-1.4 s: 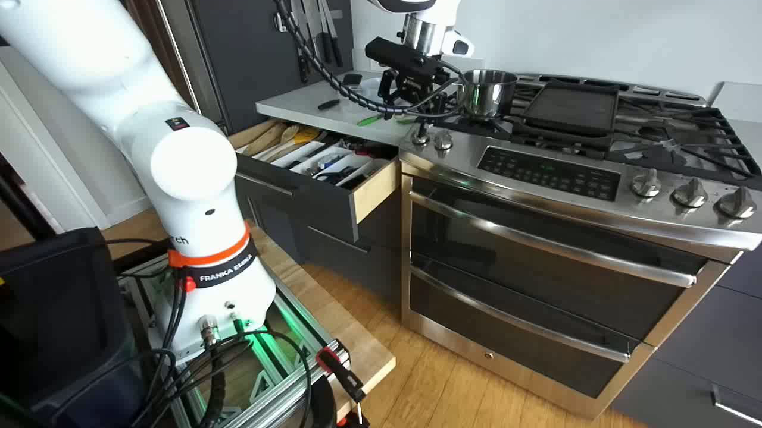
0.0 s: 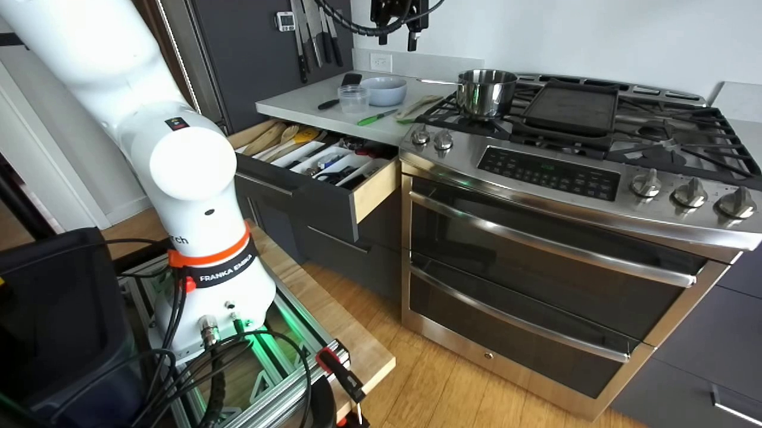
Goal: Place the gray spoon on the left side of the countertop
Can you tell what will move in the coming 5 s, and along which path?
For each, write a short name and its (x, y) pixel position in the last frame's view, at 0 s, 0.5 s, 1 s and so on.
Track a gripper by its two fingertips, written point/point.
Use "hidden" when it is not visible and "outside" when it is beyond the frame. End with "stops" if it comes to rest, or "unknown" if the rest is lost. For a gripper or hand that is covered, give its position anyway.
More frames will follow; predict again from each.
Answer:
gripper: (412, 54)/(385, 48) (412, 35)/(388, 34) (418, 55)/(397, 54) (421, 64)/(402, 62) (421, 68)/(404, 65) (420, 85)/(407, 80) (425, 94)/(412, 89) (424, 103)/(410, 98) (421, 102)/(412, 99) (422, 99)/(412, 96) (430, 97)/(419, 94)

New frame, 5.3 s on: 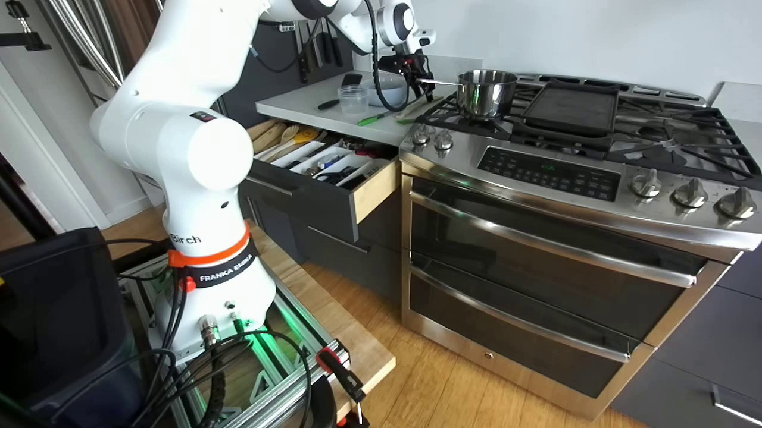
gray spoon: (419, 105) (419, 105) (419, 105) (419, 105) (419, 105) (419, 105) (417, 105) (417, 100) (418, 81) (402, 52) (366, 40)
gripper: (431, 101)/(420, 97) (427, 105)/(416, 102) (424, 103)/(411, 100) (418, 103)/(406, 99) (419, 103)/(406, 99) (422, 105)/(412, 102) (420, 109)/(413, 107) (418, 108)/(414, 107) (425, 84)/(420, 83) (409, 49)/(403, 48) (364, 39)/(359, 39)

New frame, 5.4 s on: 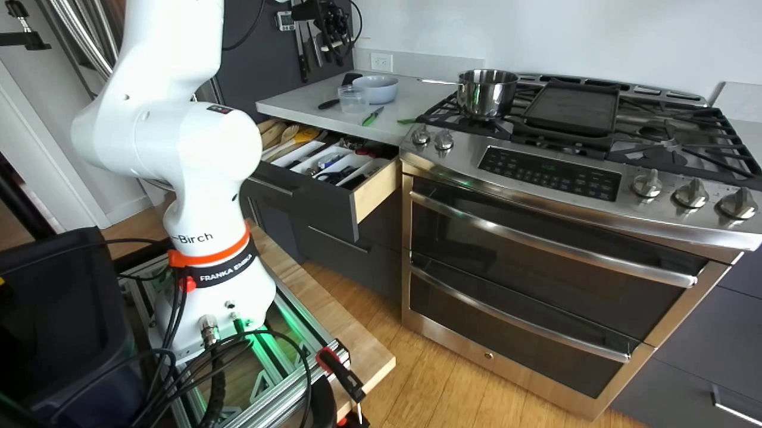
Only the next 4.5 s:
gray spoon: (337, 44) (332, 49) (321, 68) (317, 82) (319, 89) (321, 95) stops
gripper: (346, 43)/(341, 43) (346, 44)/(341, 45) (324, 70)/(319, 70) (323, 88)/(318, 89) (326, 94)/(321, 94) (331, 89)/(316, 89) (330, 50)/(309, 51) (327, 40)/(306, 41) (342, 40)/(321, 40) (360, 46)/(338, 46)

